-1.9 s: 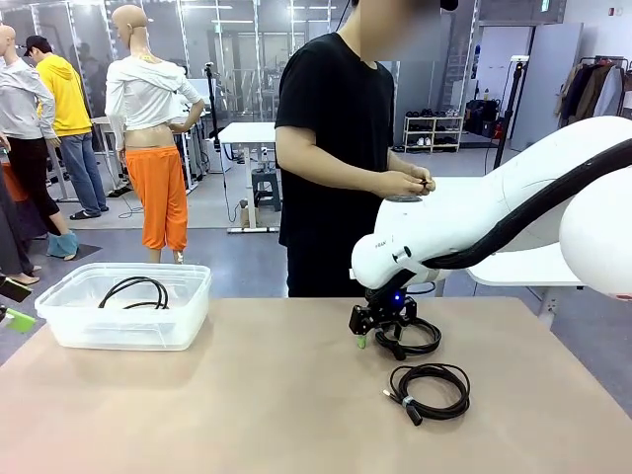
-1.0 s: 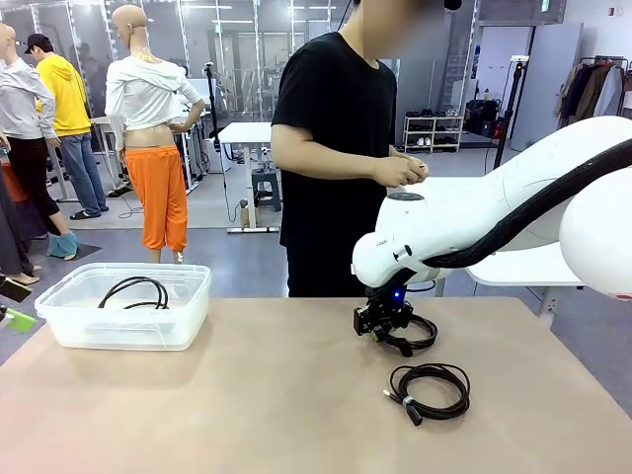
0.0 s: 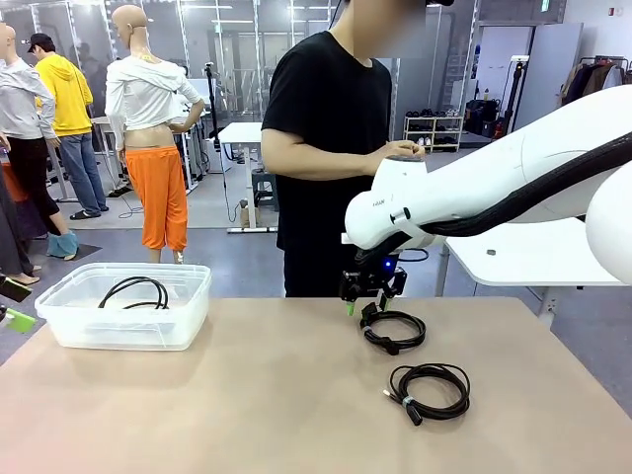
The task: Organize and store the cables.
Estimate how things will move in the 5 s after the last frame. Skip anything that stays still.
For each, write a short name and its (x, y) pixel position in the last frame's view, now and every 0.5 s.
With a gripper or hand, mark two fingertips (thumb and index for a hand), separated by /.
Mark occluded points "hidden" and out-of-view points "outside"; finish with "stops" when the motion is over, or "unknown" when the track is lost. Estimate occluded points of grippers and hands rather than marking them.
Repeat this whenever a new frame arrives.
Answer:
coiled black power cord: (393, 330) (393, 330) (393, 330) (392, 329) (391, 328) (383, 319) (365, 297) (314, 338) (294, 368) (291, 377) (289, 377)
hand on the left: (415, 148)/(420, 153) (414, 160)/(418, 166) (413, 171)/(417, 178) (425, 191)/(429, 199) (456, 225)/(463, 232) (474, 245)/(483, 252) outside (411, 156)/(415, 165) (418, 158)/(422, 167) (421, 162)/(424, 171) (417, 168)/(419, 177)
hand on the right: (417, 147)/(422, 154) (417, 159)/(421, 166) (417, 170)/(420, 178) (420, 174)/(423, 183) (426, 168)/(430, 178) (431, 165)/(434, 175) outside outside (423, 156)/(427, 164) (420, 157)/(425, 165) (419, 162)/(425, 169)
robot's right gripper: (381, 310)/(350, 313) (388, 322)/(353, 325) (387, 331)/(356, 333) (381, 337)/(361, 338) (370, 335)/(364, 336) (365, 324)/(359, 325) (339, 298)/(332, 299) (272, 339)/(264, 341) (269, 381)/(260, 385) (279, 372)/(245, 389) (299, 341)/(264, 360)

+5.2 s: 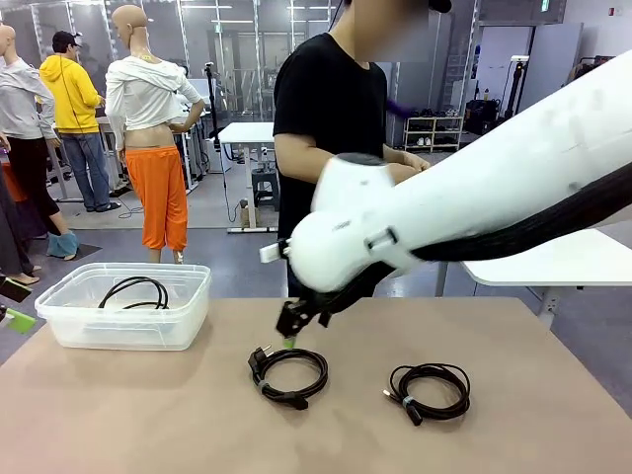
coiled black HDMI cable: hidden hidden (382, 182) (368, 187) (353, 195) (335, 200) (320, 203) (317, 202) (320, 198) (323, 196) (335, 193)
hand on the left: (416, 171)/(418, 180) (408, 176)/(408, 189) (400, 181)/(398, 195) (387, 183)/(385, 196) (367, 196)/(365, 206) (350, 203)/(348, 213) (333, 206)/(331, 217) (330, 203)/(332, 213) (333, 198)/(336, 207) (337, 194)/(339, 203) (351, 192)/(350, 201)
hand on the right: (420, 165)/(427, 172) (411, 172)/(415, 180) (402, 179)/(403, 188) (389, 184)/(389, 193) (370, 194)/(371, 203) (353, 199)/(355, 208) (336, 201)/(341, 209) (331, 199)/(336, 206) (334, 194)/(338, 201) (338, 191)/(341, 198) (351, 188)/(354, 195)
robot's left gripper: (29, 326)/(28, 296) (29, 326)/(28, 296) (29, 326)/(28, 296) (29, 326)/(28, 296) (29, 326)/(28, 296) (29, 326)/(28, 296) (126, 315)/(125, 286) (258, 355)/(240, 325) (264, 359)/(245, 328) (265, 357)/(237, 332) (259, 364)/(211, 359)
robot's right gripper: (323, 326)/(290, 344) (433, 302)/(407, 317) (526, 304)/(516, 314) (552, 343)/(554, 366) (569, 352)/(574, 381) stops

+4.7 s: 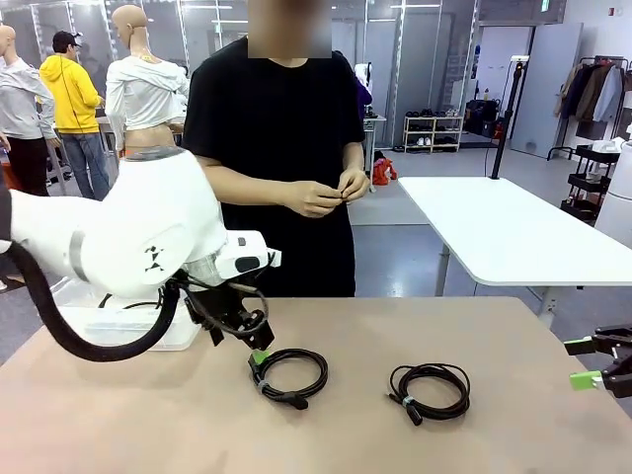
coiled black power cord: (289, 377) (289, 377) (289, 377) (289, 377) (289, 378) (288, 379) (284, 363) (279, 346) (264, 325) (233, 301) (196, 302)
coiled black HDMI cable: (325, 197) (342, 191) (350, 188) (335, 206) (336, 235) (363, 246) (400, 276) (437, 306) (467, 332) (482, 348) (481, 348)
hand on the left: (340, 194)/(341, 201) (358, 192)/(355, 201) (364, 188)/(364, 196) (342, 206)/(343, 216) (334, 234)/(327, 248) (353, 240)/(345, 255) (334, 252)/(326, 262) (315, 263)/(307, 269) (302, 271)/(295, 274) (298, 275)/(292, 277) (291, 284)/(284, 288)
hand on the right: (341, 190)/(344, 197) (358, 187)/(361, 194) (366, 183)/(369, 191) (351, 202)/(357, 210) (340, 231)/(350, 238) (364, 236)/(375, 245) (394, 262)/(404, 271) (423, 287)/(434, 297) (447, 307)/(458, 320) (455, 314)/(467, 330) (436, 303)/(445, 315)
robot's left gripper: (261, 358)/(224, 340) (274, 366)/(224, 373) (287, 369)/(241, 383) (279, 381)/(237, 394) (263, 387)/(251, 392) (262, 387)/(254, 390) (261, 357)/(252, 359) (247, 322)/(239, 323) (244, 323)/(235, 324) (177, 263)/(170, 263) (98, 254)/(91, 255)

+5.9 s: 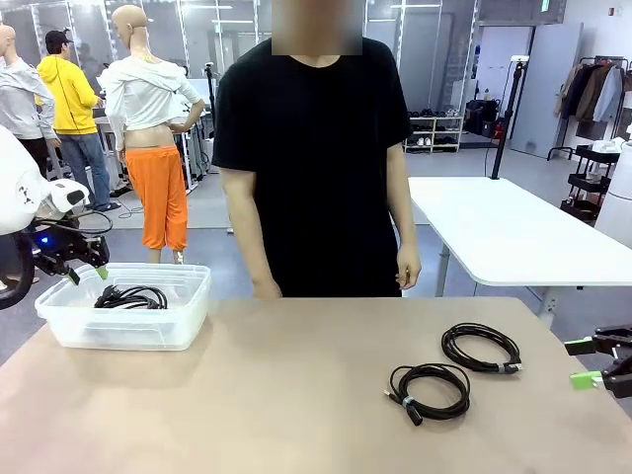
coiled black USB extension cable: (430, 392) (430, 392) (430, 392) (430, 392) (430, 392) (430, 392) (430, 392) (430, 392) (430, 392) (424, 387) (391, 368)
hand on the left: (279, 299)/(271, 308) (290, 296)/(283, 298) (287, 294)/(280, 295) (244, 295)/(237, 297) (218, 294)/(211, 299) (227, 296)/(219, 300) (239, 297)/(231, 301) (244, 296)/(236, 300) stops
hand on the right: (402, 283)/(405, 288) (414, 293)/(419, 297) (415, 295)/(422, 301) (368, 294)/(375, 298) (337, 294)/(344, 299) (339, 295)/(346, 300) (349, 295)/(356, 300) stops
robot's left gripper: (108, 274)/(75, 281) (108, 269)/(67, 277) (108, 270)/(67, 278) (112, 265)/(72, 270) (86, 253)/(61, 242) (61, 302)/(43, 287) (73, 312)/(53, 297) stops
robot's right gripper: (567, 352)/(572, 381) (567, 352)/(572, 381) (567, 352)/(572, 381) (567, 352)/(572, 381) (561, 348)/(567, 378) (464, 334)/(471, 368) (410, 378)/(405, 413) (410, 389)/(393, 418) (407, 405)/(403, 411) (407, 403)/(406, 403) (390, 381)/(387, 386)

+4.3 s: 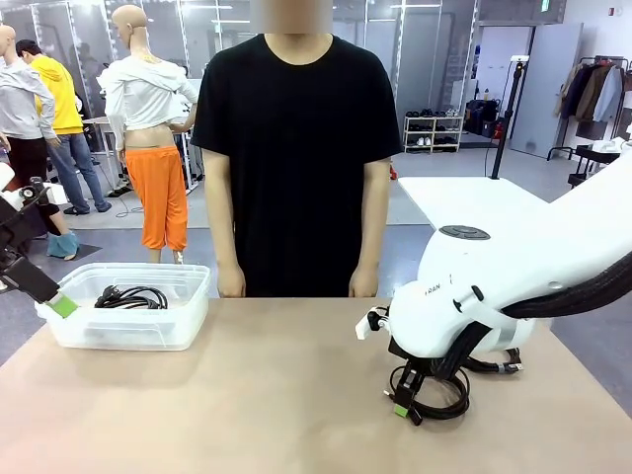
coiled black USB extension cable: (430, 392) (416, 380) (354, 349) (298, 363) (285, 377) stops
robot's left gripper: (70, 312)/(50, 298) (70, 312)/(50, 298) (70, 312)/(50, 297) (70, 312)/(50, 297) (70, 312)/(50, 297) (89, 316)/(72, 297) (168, 321)/(161, 290) (238, 346)/(244, 311) (242, 376)/(254, 338) (244, 377)/(256, 339) (277, 408)/(289, 368)
robot's right gripper: (409, 398)/(402, 409) (405, 395)/(402, 400) (340, 364)/(337, 370) (282, 376)/(279, 382) (284, 378)/(271, 406) (304, 356)/(293, 386) (424, 324)/(424, 361) (540, 299)/(548, 334) (606, 320)/(623, 361) (596, 316)/(614, 358) (599, 316)/(617, 358)

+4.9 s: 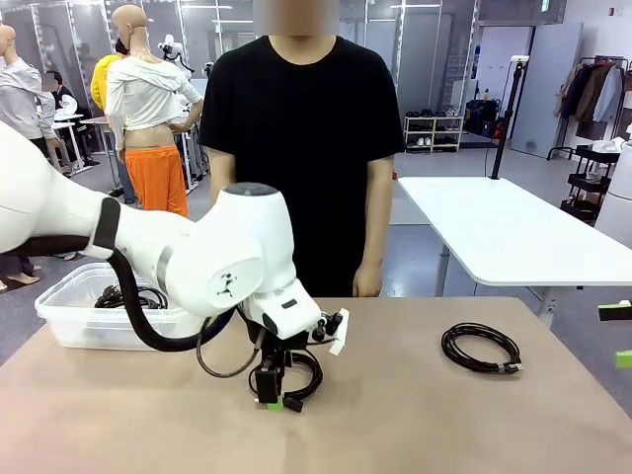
coiled black USB extension cable: (285, 377) (285, 377) (285, 377) (285, 377) (264, 349) (222, 298) (165, 267) (157, 266) (151, 269) (133, 289) (133, 302)
robot's left gripper: (274, 405)/(286, 365) (272, 414)/(284, 375) (282, 407)/(285, 396) (281, 401)/(281, 400) (268, 381)/(270, 375) (215, 309)/(217, 303) (148, 289)/(151, 284) (150, 291)/(154, 286) (142, 290)/(146, 285) (122, 311)/(130, 298) (118, 310)/(131, 291)

